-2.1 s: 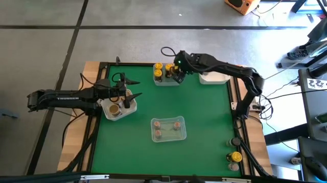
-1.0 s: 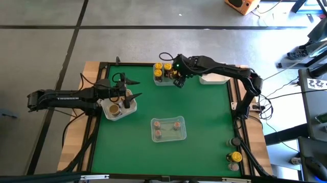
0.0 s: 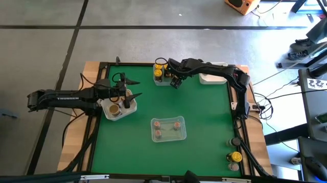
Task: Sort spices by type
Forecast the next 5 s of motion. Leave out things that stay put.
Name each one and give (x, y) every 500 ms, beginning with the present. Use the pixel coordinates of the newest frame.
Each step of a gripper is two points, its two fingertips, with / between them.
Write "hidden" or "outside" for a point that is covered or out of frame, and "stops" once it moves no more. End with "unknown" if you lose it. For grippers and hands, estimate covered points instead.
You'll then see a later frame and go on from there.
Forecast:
black-capped spice bottle: (233, 142) (233, 142) (233, 142) (233, 142) (233, 142) (233, 142) hidden hidden hidden (196, 132) (195, 133)
robot's right gripper: (177, 80)/(182, 73) (178, 79)/(185, 70) (187, 97)/(193, 87) (189, 113)/(195, 102) (205, 123)/(214, 114) (220, 133)/(231, 126) (223, 140)/(234, 135) (230, 145)/(243, 141) (225, 146)/(237, 142) (212, 143)/(222, 138) (200, 132)/(206, 122)

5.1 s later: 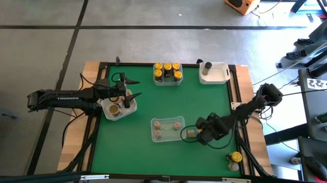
black-capped spice bottle: (195, 133) (195, 133) (195, 133) (200, 125) (199, 118) (197, 113) (197, 113) (197, 113) (196, 113) (195, 112) (197, 110)
robot's left gripper: (140, 83)/(142, 93) (140, 83)/(142, 93) (140, 82)/(142, 92) (141, 83)/(143, 93) (145, 85)/(147, 94) (165, 95)/(165, 99) (186, 109)/(186, 109) (191, 113)/(191, 113) (190, 111)/(190, 111) stops
robot's right gripper: (200, 134)/(206, 124) (197, 136)/(199, 125) (198, 135)/(199, 128) (204, 131)/(207, 125) (200, 121)/(204, 116) (199, 120)/(202, 114) (198, 120)/(201, 115) (197, 120)/(201, 115) (196, 119)/(200, 113) (195, 117)/(199, 111) (194, 114)/(198, 108)

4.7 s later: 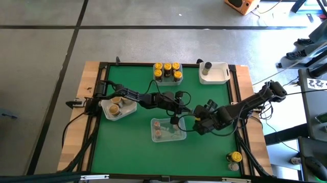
robot's left gripper: (190, 112)/(190, 112) (186, 109)/(186, 109) (171, 96)/(171, 96) (154, 97)/(154, 97) stops
robot's right gripper: (194, 116)/(198, 110) (195, 114)/(199, 108) (200, 102)/(204, 97) (211, 78)/(218, 75) (209, 73)/(215, 71) (204, 77)/(210, 75) (202, 78)/(208, 77) (200, 78)/(210, 76) (200, 78)/(210, 75) (199, 75)/(209, 72) (201, 89)/(211, 85)

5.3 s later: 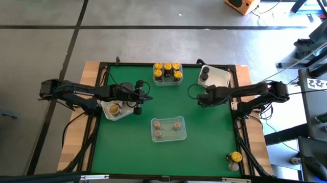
robot's right gripper: (208, 101)/(218, 97) (210, 98)/(220, 95) (212, 91)/(222, 88) (211, 92)/(221, 88) (208, 113)/(217, 107) (214, 141)/(225, 137) (225, 154)/(238, 153) (228, 158)/(241, 156) (225, 161)/(238, 159) (228, 162)/(238, 160) (227, 162)/(236, 159)

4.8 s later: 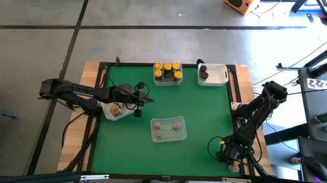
yellow-lidded spice jar: (234, 159) (225, 154) hidden (193, 104) (182, 93) (169, 80) (167, 75) stops
robot's right gripper: (230, 162)/(238, 160) (219, 156)/(227, 153) (210, 139)/(217, 136) (199, 117)/(205, 113) (182, 98)/(188, 92) (172, 83)/(177, 77) (168, 76)/(173, 71) (169, 78)/(174, 73) (169, 79)/(174, 74) (168, 81)/(174, 75) (167, 82)/(173, 75)

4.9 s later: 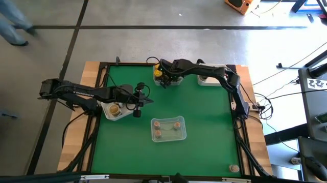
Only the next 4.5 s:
robot's right gripper: (167, 81)/(173, 74) (169, 97)/(174, 89) (176, 120)/(180, 110) (187, 141)/(192, 130) (203, 159)/(209, 147) (216, 170)/(223, 160) (227, 180)/(233, 168) (230, 174)/(236, 164) (232, 174)/(236, 165) (231, 173)/(234, 166)

